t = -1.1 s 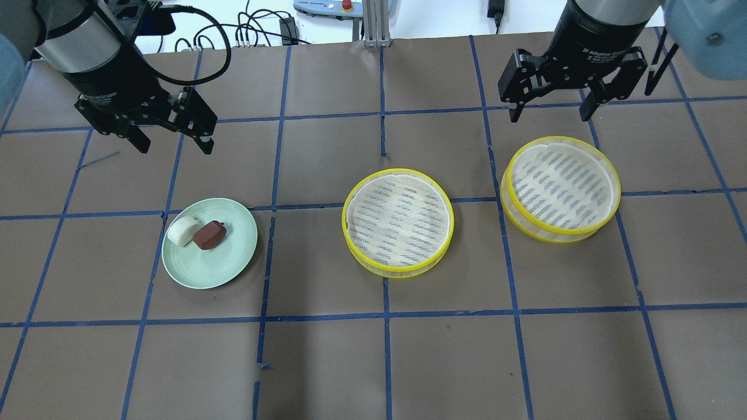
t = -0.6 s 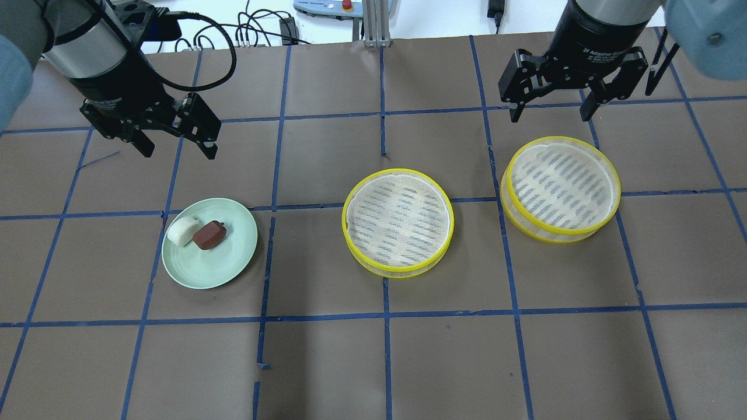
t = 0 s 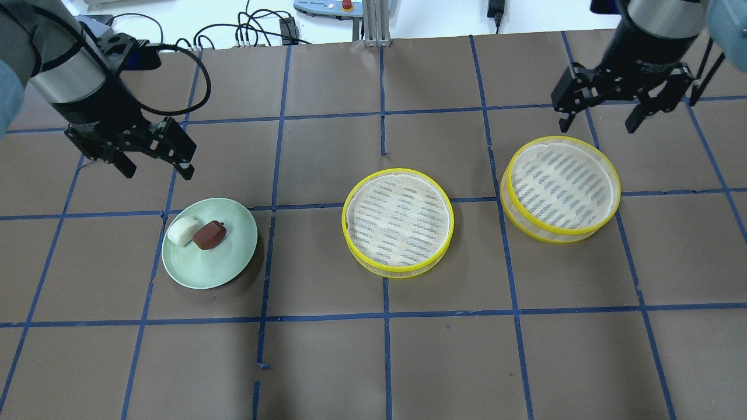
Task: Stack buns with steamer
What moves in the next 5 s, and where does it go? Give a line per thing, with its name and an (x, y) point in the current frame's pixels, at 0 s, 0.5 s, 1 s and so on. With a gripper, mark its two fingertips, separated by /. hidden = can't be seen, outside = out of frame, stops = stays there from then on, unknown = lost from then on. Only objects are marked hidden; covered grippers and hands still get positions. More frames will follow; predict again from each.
white bun: (182, 231) (182, 231) (182, 231) (181, 232) (182, 214) (229, 191) (337, 183) (392, 191) (426, 205) hidden hidden
yellow-rimmed steamer tray: (560, 189) (560, 189) (560, 189) (558, 188) (565, 178) (574, 168) (575, 164) (544, 167) (501, 173) (431, 186) (410, 198)
robot's left gripper: (137, 174)/(189, 176) (145, 195)/(187, 200) (152, 209)/(190, 214) (166, 225)/(194, 229) (180, 222)/(183, 222) (210, 174)/(213, 174) (332, 166)/(334, 165) (381, 183)/(403, 175) (332, 166)/(376, 157) (207, 163)/(251, 164) (171, 207)/(212, 210)
robot's right gripper: (565, 129)/(625, 130) (600, 160)/(646, 158) (594, 172)/(629, 169) (598, 179)/(613, 178) (612, 174)/(616, 174) (636, 154)/(640, 154) (637, 152)/(641, 152) (607, 156)/(612, 156) (557, 165)/(562, 164) (486, 177)/(490, 177) (458, 194)/(462, 194)

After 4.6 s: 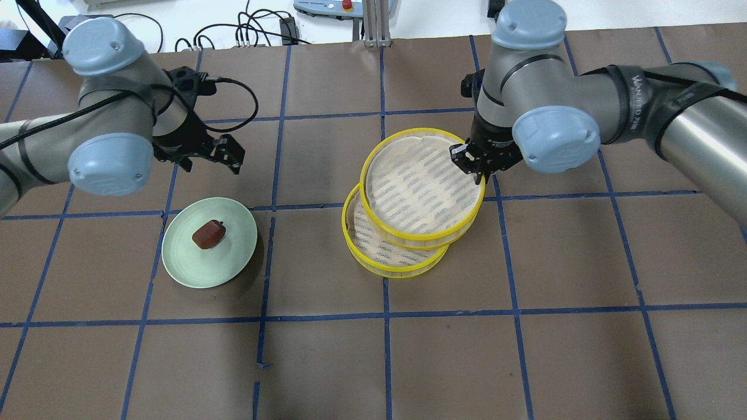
brown bun: (209, 234) (209, 234) (212, 227) (223, 202) (233, 176) (313, 172) (393, 168) (413, 183) (433, 197) stops
yellow-rimmed steamer tray: (421, 188) (408, 200) (399, 209) stops
robot's left gripper: (194, 169)/(237, 170) (173, 212)/(214, 215) (187, 235)/(223, 237) (206, 234)/(215, 234) (227, 185)/(232, 185) (296, 168)/(300, 167) (380, 168)/(388, 167) (374, 166)/(413, 160) (277, 137)/(325, 135) (175, 137)/(230, 133) (162, 153)/(220, 148)
robot's right gripper: (479, 180)/(483, 180) (457, 196)/(461, 195) (454, 200)/(458, 199) (453, 200)/(457, 199) (452, 202)/(458, 201) (451, 170)/(491, 166) (489, 128)/(551, 127) (496, 125)/(561, 125) stops

